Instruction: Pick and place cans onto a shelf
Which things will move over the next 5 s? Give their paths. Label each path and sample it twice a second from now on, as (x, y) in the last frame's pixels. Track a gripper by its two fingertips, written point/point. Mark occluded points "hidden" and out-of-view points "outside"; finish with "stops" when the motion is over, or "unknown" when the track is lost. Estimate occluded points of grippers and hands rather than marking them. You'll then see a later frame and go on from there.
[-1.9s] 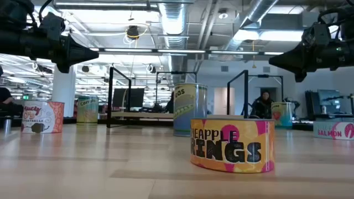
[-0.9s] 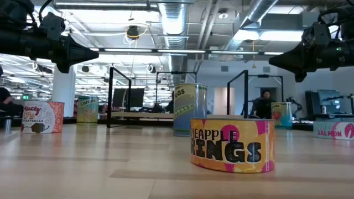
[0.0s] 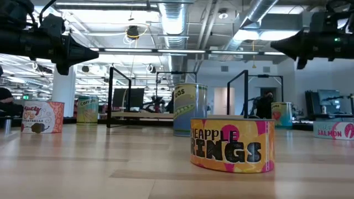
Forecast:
teal and pink salmon can: (336, 130) (336, 130) (336, 130) (336, 130) (336, 130) (336, 130) (336, 130) (336, 130) (323, 128) (257, 86) hidden
robot's right gripper: (270, 44)/(270, 46) (275, 68)/(275, 68) (274, 78)/(274, 78) (277, 82)/(277, 82) (283, 52)/(283, 52) (313, 74)/(313, 75) (326, 110)/(334, 108) (318, 121)/(324, 116) (323, 131)/(324, 129) (263, 85)/(263, 85) (182, 49)/(183, 49)

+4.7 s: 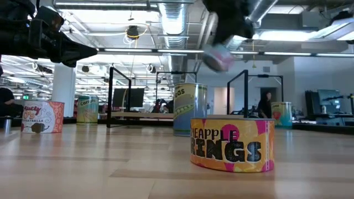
teal and pink salmon can: (218, 58) hidden hidden hidden (212, 111) stops
robot's left gripper: (96, 53)/(96, 53) (96, 54)/(96, 54) (97, 56)/(97, 56) (97, 56)/(97, 56) (97, 56)/(97, 56) (97, 56)/(97, 56) (97, 57)/(97, 57) (97, 57)/(97, 57) (97, 61)/(97, 61) (99, 58)/(99, 58) (97, 52)/(97, 52)
robot's right gripper: (213, 47)/(213, 47) (177, 64)/(177, 64) (202, 95)/(202, 95) (210, 102)/(210, 102) (213, 109)/(213, 108) (214, 108)/(215, 107) (201, 87)/(201, 87) (166, 59)/(166, 59) (148, 56)/(148, 56) (181, 13)/(181, 13) (226, 29)/(226, 29)

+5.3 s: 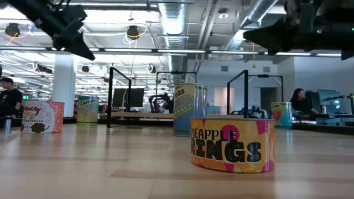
green and yellow carrots can: (87, 110) (87, 110) (87, 110) (87, 110) (86, 110) (86, 105) (111, 82) (136, 58) hidden hidden hidden
robot's left gripper: (94, 60)/(94, 60) (87, 64)/(87, 64) (88, 84)/(88, 84) (86, 93)/(85, 94) (89, 101)/(88, 103) (81, 94)/(81, 94) (93, 49)/(93, 49) (128, 39)/(128, 39) (171, 59)/(171, 59) (181, 87)/(181, 87) (186, 86)/(186, 86)
robot's right gripper: (244, 34)/(244, 34) (252, 29)/(252, 29) (253, 31)/(253, 31) (253, 32)/(253, 32) (253, 32)/(253, 32) (252, 33)/(252, 33) (252, 36)/(252, 36) stops

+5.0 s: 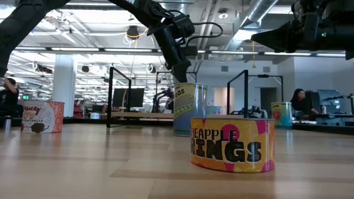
robot's left gripper: (186, 86)/(186, 86) (188, 85)/(188, 85) (177, 73)/(177, 73) (169, 91)/(169, 91) (177, 95)/(177, 95) (178, 77)/(178, 77) (164, 41)/(164, 41) (138, 37)/(138, 37) (134, 27)/(134, 27) (128, 20)/(128, 20) (128, 19)/(128, 19)
robot's right gripper: (252, 37)/(252, 37) (252, 37)/(252, 37) (252, 37)/(252, 37) (252, 38)/(252, 38) (252, 37)/(252, 37) (252, 40)/(251, 40) (252, 41)/(251, 42) (252, 41)/(251, 41) (251, 41)/(251, 41) (249, 49)/(248, 49) (247, 48)/(247, 48)

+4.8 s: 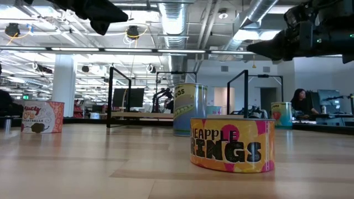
red and white meatballs can: (43, 117) (43, 117) (43, 117) (43, 117) (43, 117) (43, 117) (43, 117) (43, 117) (56, 109) (123, 73) (168, 70)
robot's left gripper: (127, 18)/(127, 18) (121, 22)/(121, 22) (93, 35)/(93, 35) (77, 42)/(77, 42) (72, 50)/(72, 50) (64, 58)/(62, 56) (43, 69)/(44, 73) (46, 90)/(48, 92) (41, 109)/(41, 111) (121, 64)/(121, 64) (170, 63)/(170, 63)
robot's right gripper: (247, 48)/(247, 48) (247, 48)/(247, 48) (247, 41)/(247, 41) (248, 31)/(248, 32) (246, 31)/(246, 31) (247, 19)/(247, 19) (249, 16)/(249, 16) (249, 14)/(249, 14) (252, 8)/(252, 8) (251, 12)/(251, 12) (251, 11)/(251, 11)

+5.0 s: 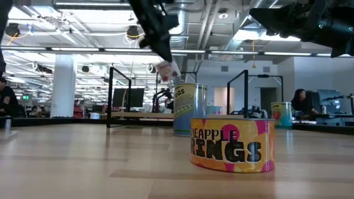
red and white meatballs can: (168, 70) (168, 87) (168, 104) stops
robot's left gripper: (170, 63)/(170, 63) (167, 90)/(167, 90) (170, 97)/(170, 97) (170, 97)/(170, 97) (169, 97)/(170, 97) (169, 97)/(170, 97) (168, 97)/(170, 97) (169, 87)/(170, 87) (194, 59)/(194, 59) (197, 38)/(197, 38) (176, 16)/(176, 16)
robot's right gripper: (251, 11)/(251, 11) (251, 11)/(251, 11) (252, 10)/(252, 10) (252, 8)/(252, 9) (253, 7)/(253, 7) (253, 7)/(253, 7) (253, 7)/(253, 7) (253, 7)/(253, 7) (252, 10)/(252, 10) (252, 12)/(251, 12) (246, 29)/(246, 29)

